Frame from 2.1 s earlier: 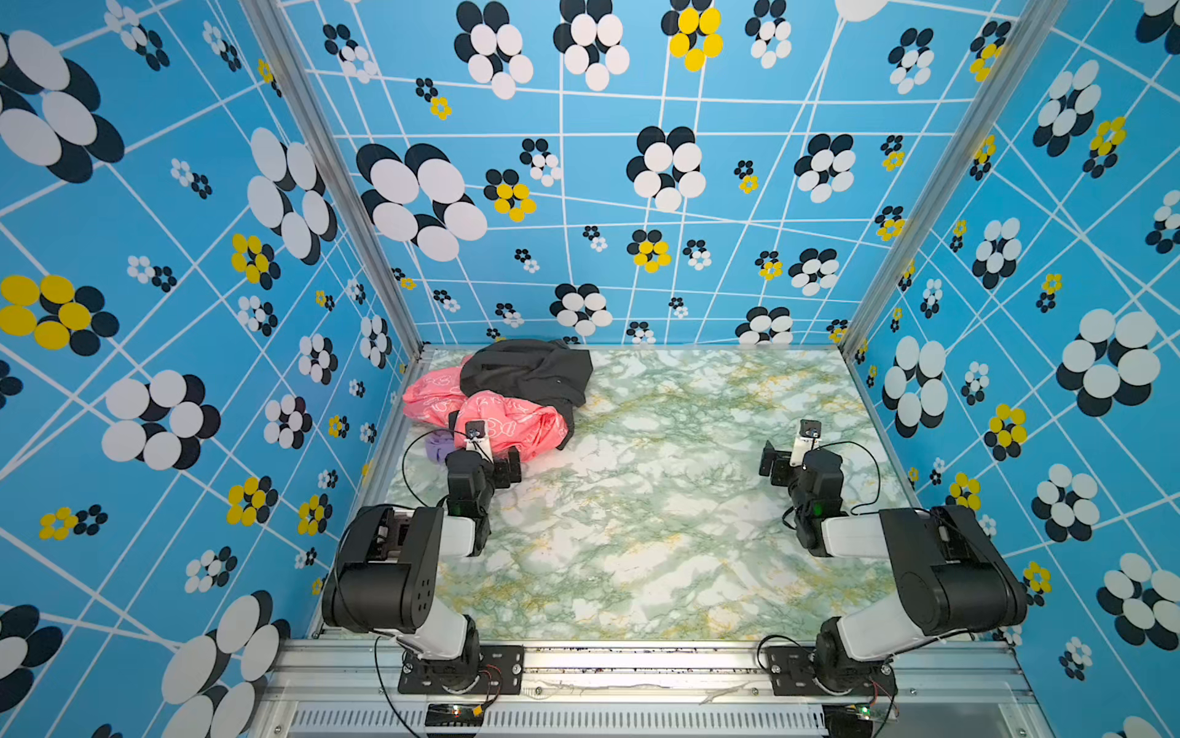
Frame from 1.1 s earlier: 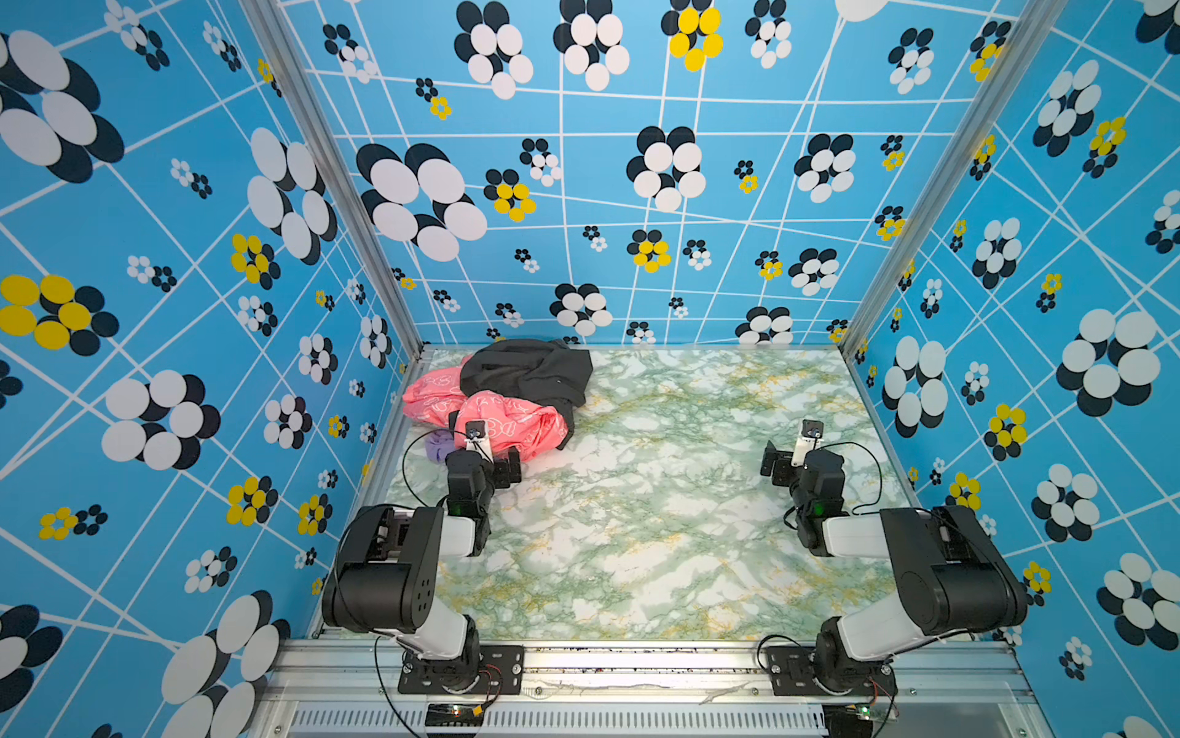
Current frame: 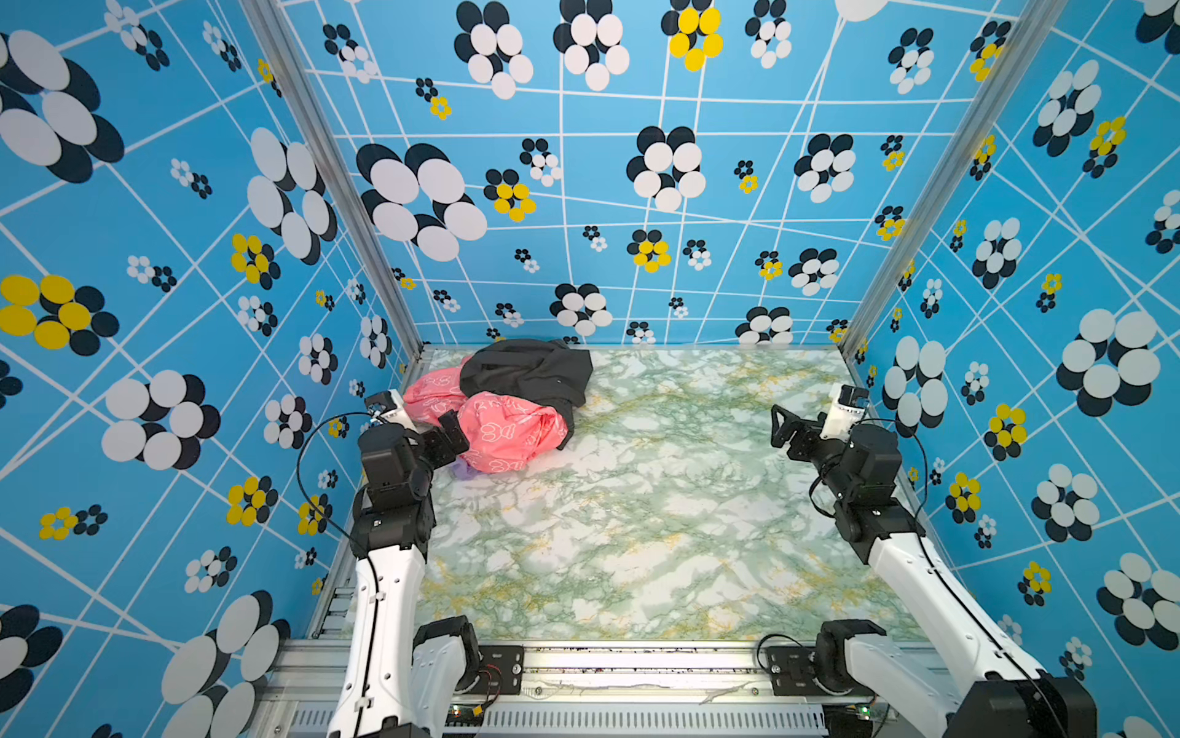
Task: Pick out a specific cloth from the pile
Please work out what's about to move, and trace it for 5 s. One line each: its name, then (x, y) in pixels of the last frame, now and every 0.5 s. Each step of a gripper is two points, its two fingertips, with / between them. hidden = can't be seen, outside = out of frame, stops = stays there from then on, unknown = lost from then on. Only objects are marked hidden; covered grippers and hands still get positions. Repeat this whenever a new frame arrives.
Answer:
purple cloth: (457, 448) (457, 448) (457, 448) (457, 448) (456, 447) (450, 441) (443, 431) (432, 419) (428, 418) (468, 440) (484, 453)
robot's left gripper: (406, 433)/(454, 413) (419, 467)/(444, 434) (427, 479)/(435, 450) (444, 470)/(444, 452) (444, 453)/(444, 452) (426, 416)/(426, 416) (417, 396)/(417, 396) (398, 372)/(399, 372) (387, 344)/(387, 343) (496, 351)/(497, 351) (563, 425)/(587, 434)
robot's right gripper: (774, 408)/(818, 415) (752, 422)/(792, 424) (743, 425)/(783, 425) stops

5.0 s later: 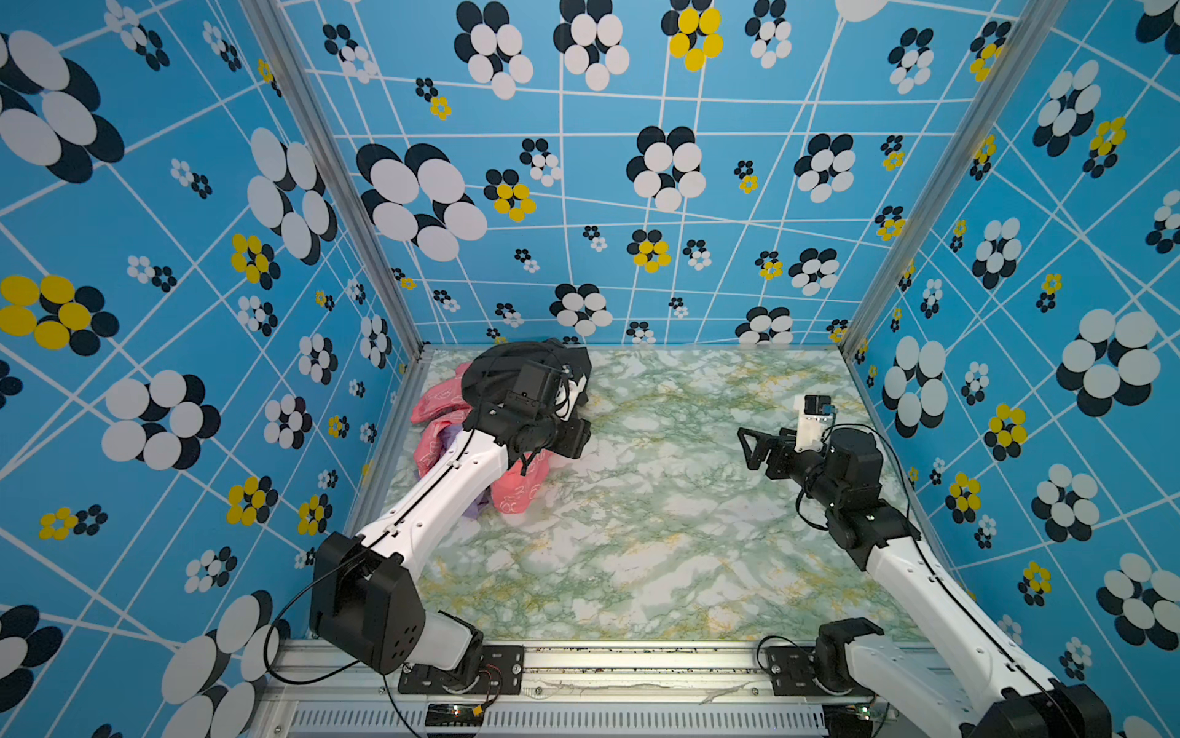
purple cloth: (485, 454) (489, 448) (489, 448) (489, 448) (478, 442) (458, 419) (486, 407) (547, 450) (542, 478) stops
robot's left gripper: (561, 425)/(589, 435) (462, 420)/(505, 402) (450, 498)/(465, 463) (467, 480)/(469, 472) (446, 429)/(446, 428) (427, 353)/(428, 352) (485, 314)/(486, 313) (605, 397)/(612, 399) (559, 422)/(602, 427) (472, 457)/(508, 435) (481, 468)/(500, 448)

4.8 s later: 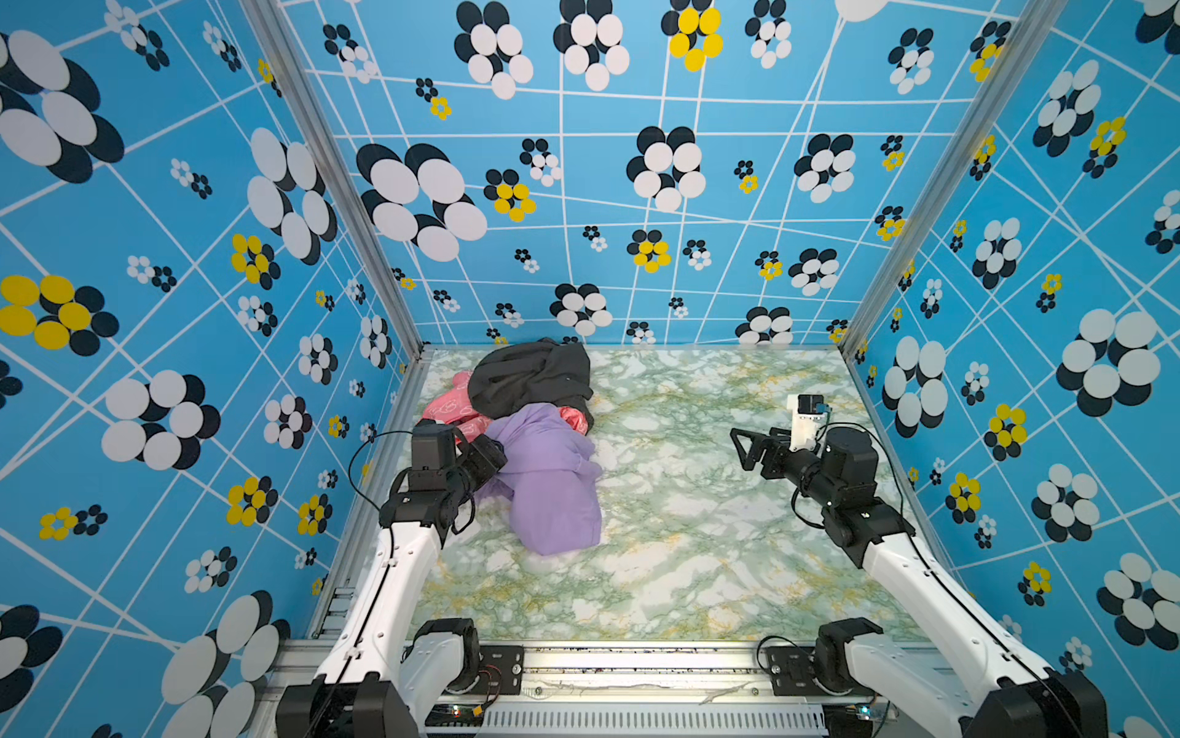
purple cloth: (542, 478) (542, 478) (529, 469) (498, 433) (493, 390) (584, 392) (676, 443) (699, 472) stops
robot's left gripper: (475, 470)/(501, 445) (492, 455)/(494, 453) (476, 419)/(477, 418) (446, 349)/(447, 348) (464, 301)/(465, 301) (580, 257)/(581, 257) (670, 375)/(699, 381) (575, 372)/(625, 382) (521, 433)/(571, 454) (524, 457)/(570, 480) (518, 459)/(565, 482)
robot's right gripper: (732, 432)/(769, 431) (718, 437)/(750, 430) (718, 438)/(750, 430) (717, 438)/(750, 430) (718, 437)/(752, 429) (727, 431)/(763, 425) (749, 425)/(792, 426) (734, 428)/(773, 430) (695, 446)/(730, 444) (695, 446)/(727, 443) (706, 438)/(712, 438)

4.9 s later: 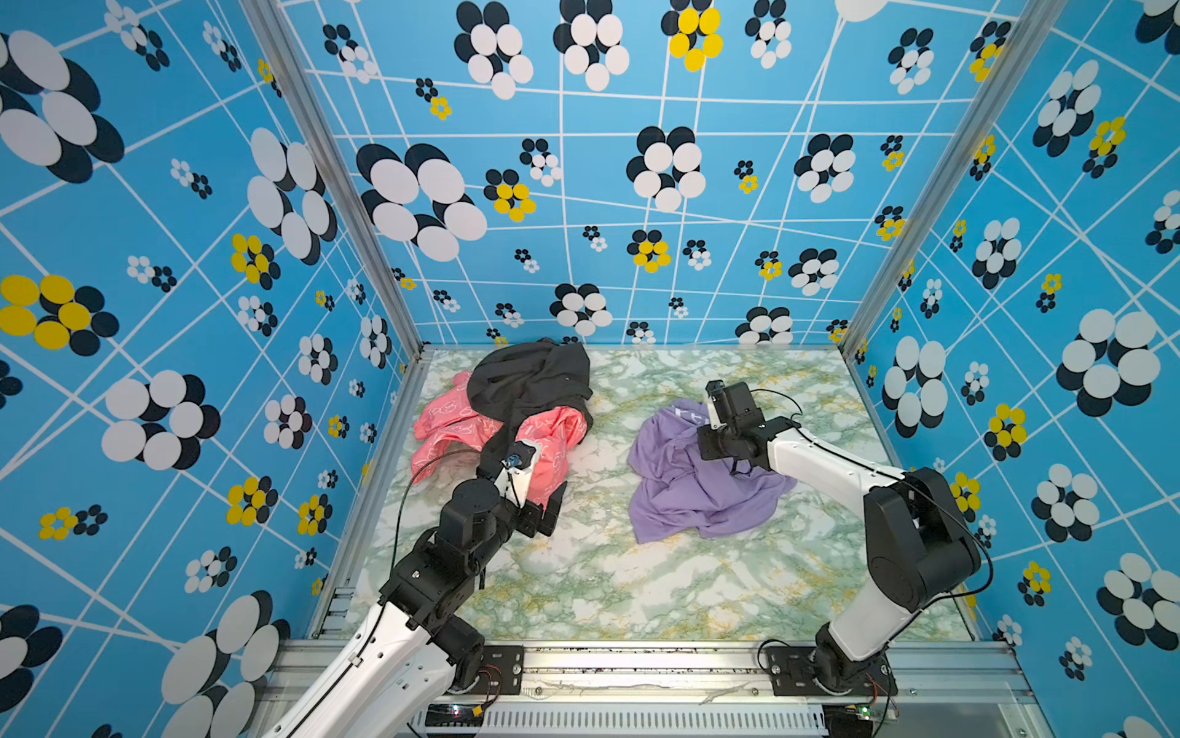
purple cloth: (701, 474) (704, 470) (725, 387) (756, 358) (750, 393) (750, 396) stops
robot's left gripper: (519, 459)/(565, 483) (510, 461)/(557, 485) (500, 461)/(549, 484) (496, 461)/(546, 482) stops
robot's right gripper: (703, 440)/(714, 438) (717, 416)/(718, 416) (794, 244)/(795, 244) (792, 290)/(794, 290) (805, 389)/(807, 389) (799, 420)/(824, 432) (766, 388)/(798, 396) (774, 435)/(792, 437) (781, 455)/(782, 455) (778, 461)/(779, 462) (777, 441)/(788, 444)

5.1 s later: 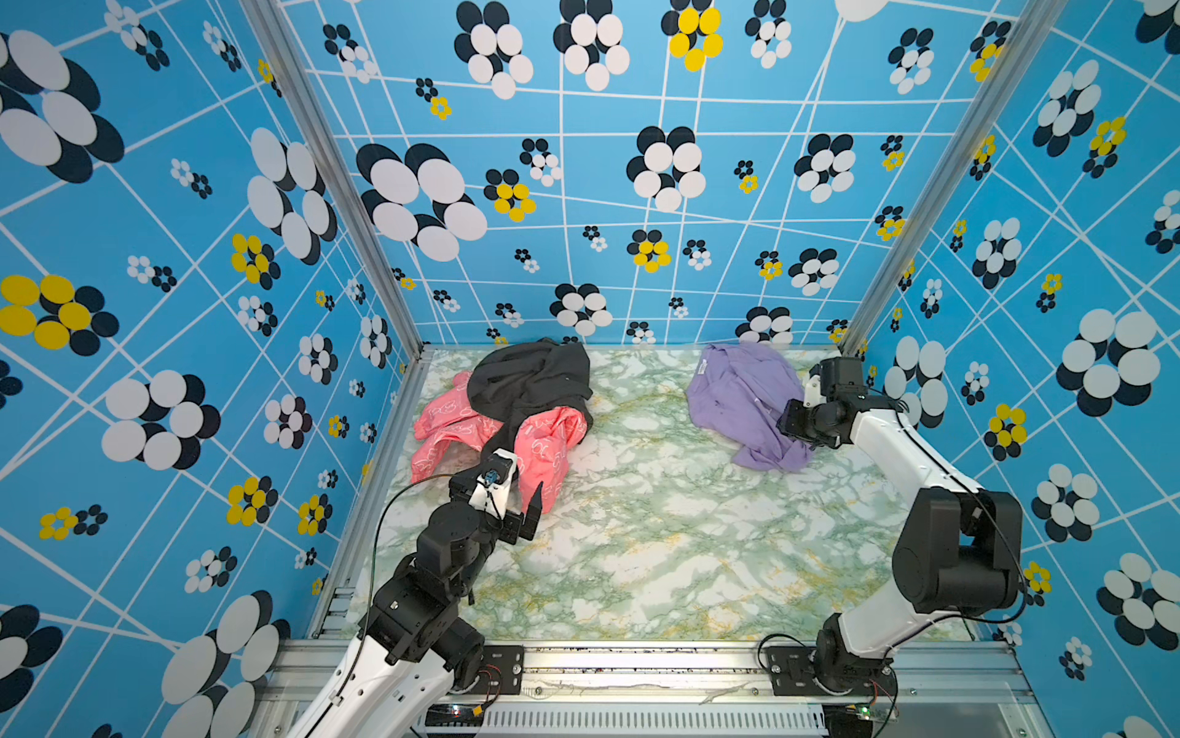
robot's left gripper: (491, 462)/(542, 483) (491, 463)/(542, 483) (491, 464)/(542, 484) (491, 464)/(542, 484) (491, 464)/(541, 484) (491, 464)/(541, 484) (490, 464)/(541, 484) (476, 457)/(530, 469) (444, 465)/(493, 458) (451, 462)/(498, 456) (466, 453)/(511, 451)
robot's right gripper: (778, 424)/(795, 430) (772, 395)/(797, 401) (756, 386)/(778, 389) (761, 400)/(766, 400) (783, 370)/(784, 371) (780, 391)/(808, 393) (766, 387)/(799, 392) (772, 405)/(814, 413) (768, 438)/(813, 443) stops

